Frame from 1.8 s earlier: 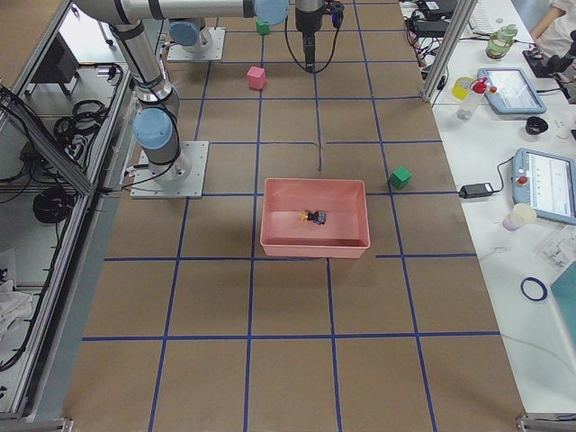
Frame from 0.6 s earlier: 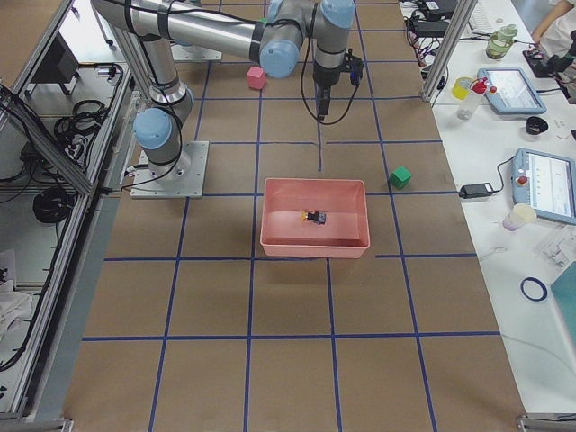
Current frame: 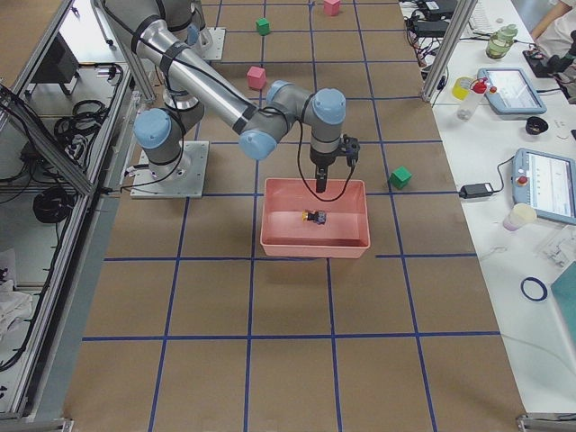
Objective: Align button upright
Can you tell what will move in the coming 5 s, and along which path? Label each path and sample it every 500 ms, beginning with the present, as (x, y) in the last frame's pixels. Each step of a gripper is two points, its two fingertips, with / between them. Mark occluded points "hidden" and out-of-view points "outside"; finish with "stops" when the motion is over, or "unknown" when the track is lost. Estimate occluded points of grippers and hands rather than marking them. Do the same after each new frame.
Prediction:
yellow-capped push button: (314, 217) (314, 217) (314, 217) (314, 218) (315, 219) (320, 183) (327, 140) (333, 96) (325, 83) (317, 81) (314, 87)
robot's right gripper: (321, 170)/(320, 192) (319, 195)/(317, 218) (315, 202)/(312, 225) (313, 209)/(311, 231) (312, 215)/(311, 226) (322, 208)/(322, 217) (338, 159)/(339, 168) (332, 95)/(335, 102) (317, 74)/(320, 79) (311, 83)/(314, 88) (306, 89)/(308, 95)

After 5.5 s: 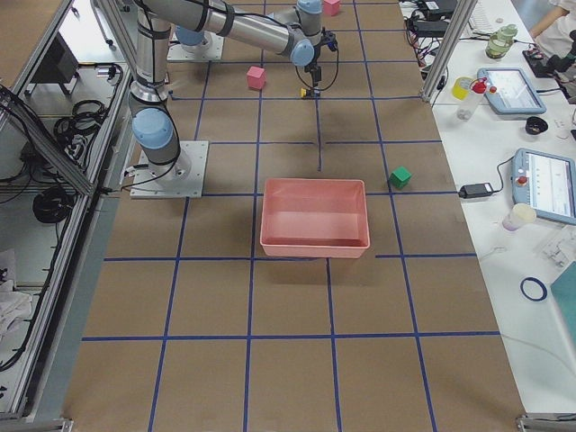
robot's left gripper: outside outside outside (305, 2)/(306, 12) (306, 27)/(307, 36) (310, 51)/(310, 59) (307, 67)/(306, 78) (301, 77)/(302, 87) (301, 82)/(302, 93) (303, 82)/(304, 94) (306, 84)/(308, 95)
robot's right gripper: (308, 74)/(315, 86) (313, 49)/(321, 65) (313, 37)/(321, 54) (314, 41)/(321, 57) (315, 41)/(320, 59) (319, 49)/(322, 67) stops

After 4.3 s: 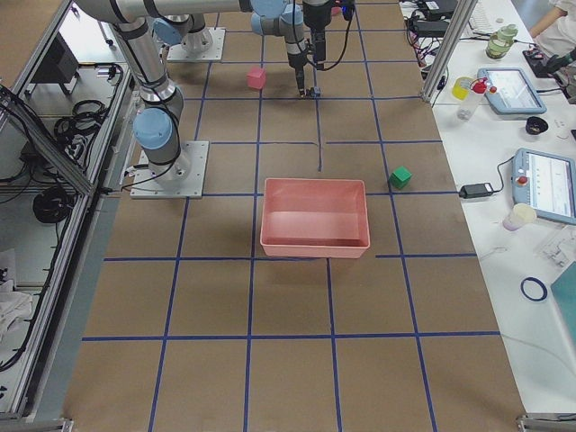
robot's left gripper: (302, 82)/(303, 94) (304, 83)/(306, 94) (307, 85)/(309, 96) (306, 91)/(307, 98) (308, 91)/(310, 95) (308, 89)/(313, 91) (308, 86)/(315, 87) (304, 86)/(312, 87) (304, 89)/(311, 90) (304, 88)/(313, 89) (301, 82)/(322, 84)

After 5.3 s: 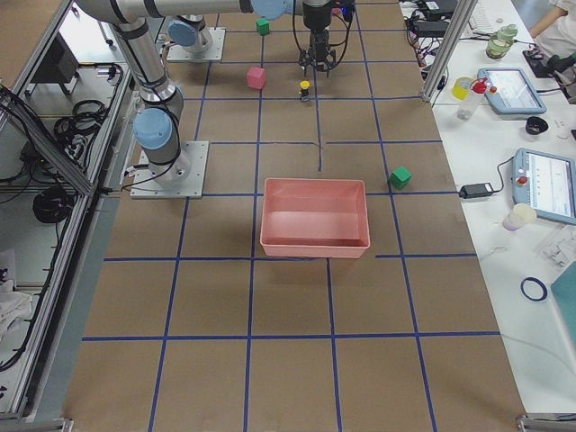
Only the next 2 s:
robot's left gripper: (306, 77)/(327, 78) (318, 51)/(338, 52) (319, 2)/(333, 11) outside outside

